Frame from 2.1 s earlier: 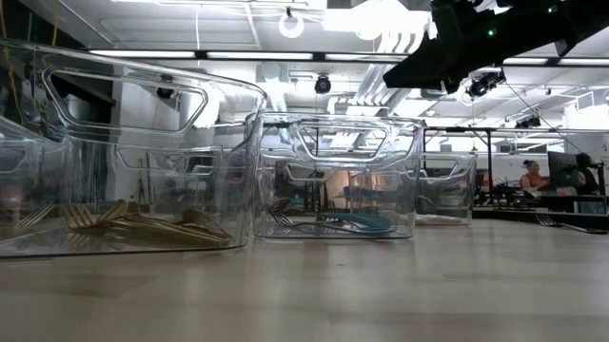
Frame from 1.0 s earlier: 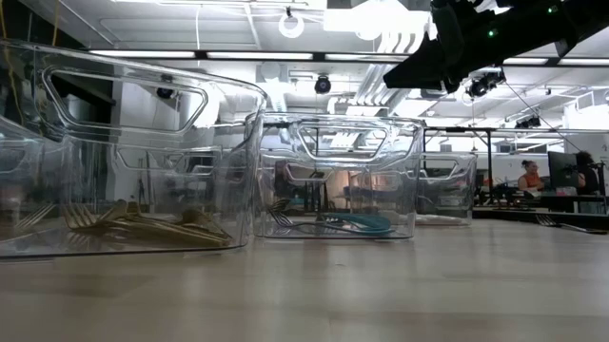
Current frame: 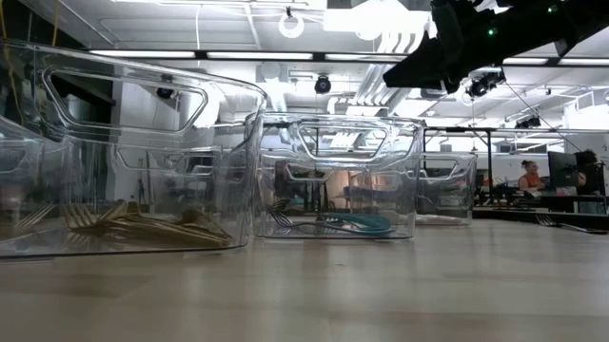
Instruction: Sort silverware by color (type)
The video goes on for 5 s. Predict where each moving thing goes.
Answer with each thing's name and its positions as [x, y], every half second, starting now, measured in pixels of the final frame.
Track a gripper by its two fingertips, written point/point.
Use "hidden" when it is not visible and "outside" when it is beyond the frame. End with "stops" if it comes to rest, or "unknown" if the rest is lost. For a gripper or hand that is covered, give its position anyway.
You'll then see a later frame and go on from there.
robot's left gripper: outside outside [243, 6]/[243, 6] [245, 14]/[245, 14] [247, 51]/[247, 51] [225, 140]/[225, 140] [213, 155]/[213, 155] [212, 155]/[215, 155] [248, 117]/[254, 113] [249, 51]/[247, 41] [239, 51]/[237, 42]
robot's right gripper: [385, 78]/[387, 82] [383, 72]/[386, 77] [379, 47]/[379, 54] [379, 48]/[379, 55] [382, 66]/[383, 73] [390, 91]/[392, 99] [380, 116]/[382, 122] [377, 113]/[380, 119] [377, 107]/[379, 113] [399, 61]/[400, 66] [399, 64]/[402, 70]

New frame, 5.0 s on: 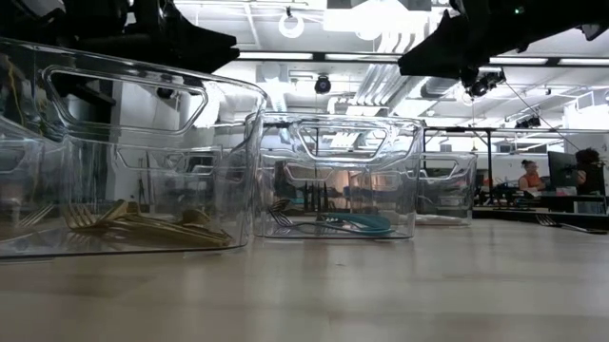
black metal fork: [569, 225] [569, 225] [569, 225] [569, 225] [568, 225] [566, 225] [564, 220] [555, 193] [545, 188] [534, 214] [503, 223]
robot's right gripper: [399, 64]/[402, 70] [442, 107]/[451, 108] [540, 192]/[554, 189] [550, 217]/[565, 216] [552, 229]/[567, 229] [556, 231]/[558, 231] [557, 231]/[558, 231] [538, 211]/[538, 211] [491, 146]/[491, 146] [418, 62]/[418, 62] [421, 60]/[421, 60]

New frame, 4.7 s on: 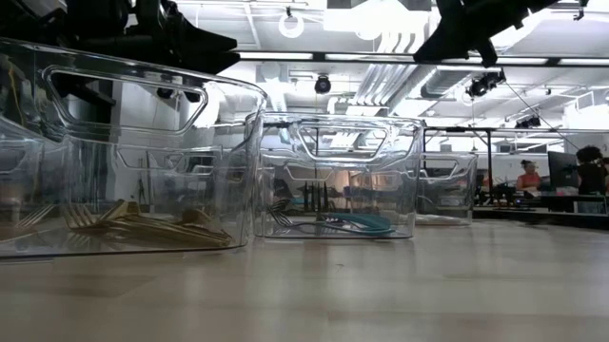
black metal fork: [529, 224] [495, 222] [495, 222] [495, 222] [495, 222] [497, 222] [503, 222] [518, 222] [522, 222] [526, 222] [526, 217]
robot's right gripper: [415, 58]/[415, 58] [438, 67]/[438, 67] [485, 132]/[489, 132] [500, 191]/[512, 193] [494, 205]/[506, 209] [494, 219]/[506, 221] [501, 221]/[513, 223] [506, 214]/[518, 214] [512, 226]/[525, 225] [526, 228]/[527, 228] [524, 225]/[524, 225]

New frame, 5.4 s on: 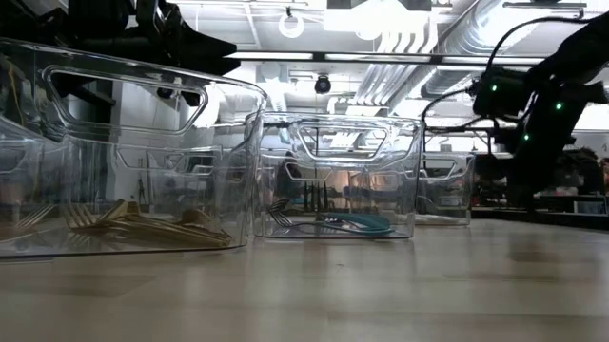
black metal fork: [521, 208] [476, 147] [422, 85] [379, 54] [336, 42] [307, 39] [301, 49] [296, 59] [286, 66] [257, 63] [231, 54]
robot's left gripper: [240, 62]/[237, 50] [240, 62]/[238, 51] [240, 60]/[238, 52] [238, 36]/[233, 28] [260, 31]/[256, 22] [278, 36]/[274, 19] [275, 18]/outside [274, 13]/[273, 10] [270, 24]/[270, 24] [236, 19]/[236, 19] [205, 7]/[205, 7]
robot's right gripper: [512, 204]/[512, 204] [473, 154]/[473, 154] [413, 75]/[413, 75] [380, 45]/[380, 45] [332, 25]/[332, 25] [290, 15]/[290, 15] [287, 38]/[287, 38] [287, 39]/[287, 39] [299, 35]/[301, 44] [368, 28]/[371, 46] [420, 56]/[422, 75]

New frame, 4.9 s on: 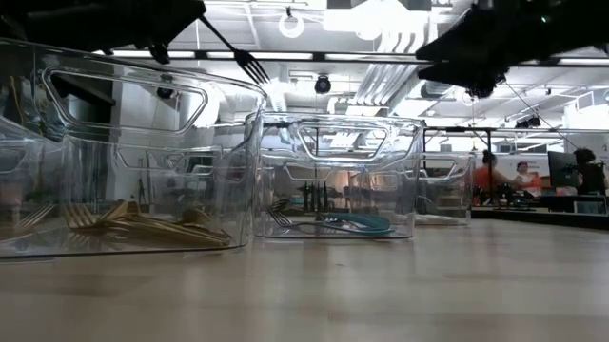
black metal fork: [230, 48] [233, 78] [224, 110] [223, 164] [198, 202] [186, 215] hidden hidden hidden hidden hidden
robot's left gripper: [205, 7]/[205, 7] [209, 29]/[209, 29] [226, 72]/[226, 72] [244, 136]/[244, 136] [224, 174]/[225, 174] [221, 167]/[226, 166] [220, 67]/[227, 61] [218, 7]/outside outside [172, 16]/[161, 5] [161, 39]/[150, 30]
robot's right gripper: [415, 56]/[418, 73] [424, 54]/[425, 75] [425, 78]/[434, 93] [424, 84]/[432, 98] [424, 86]/[432, 101] [425, 87]/[433, 102] [425, 88]/[433, 101] [425, 88]/[433, 101] [425, 88]/[433, 101] [425, 90]/[433, 104] [426, 93]/[434, 106]

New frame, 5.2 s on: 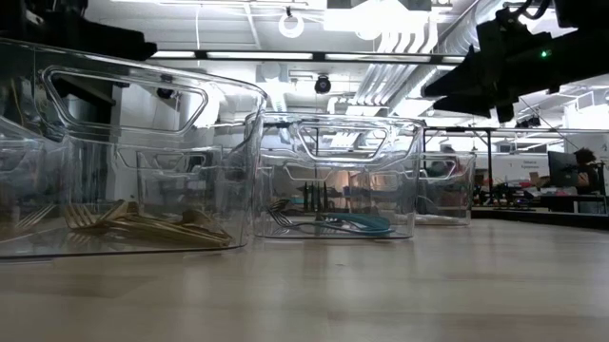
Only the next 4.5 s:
robot's left gripper: [157, 47]/[145, 39] [156, 68]/[148, 63] [157, 73]/[150, 67] [157, 68]/[150, 61] stops
robot's right gripper: [425, 92]/[433, 104] [433, 67]/[437, 81] [473, 49]/[468, 67] [480, 45]/[472, 58] [481, 54]/[480, 55] [477, 64]/[477, 64] [469, 79]/[469, 79] [471, 107]/[471, 107] [469, 110]/[469, 110] [473, 89]/[473, 89]

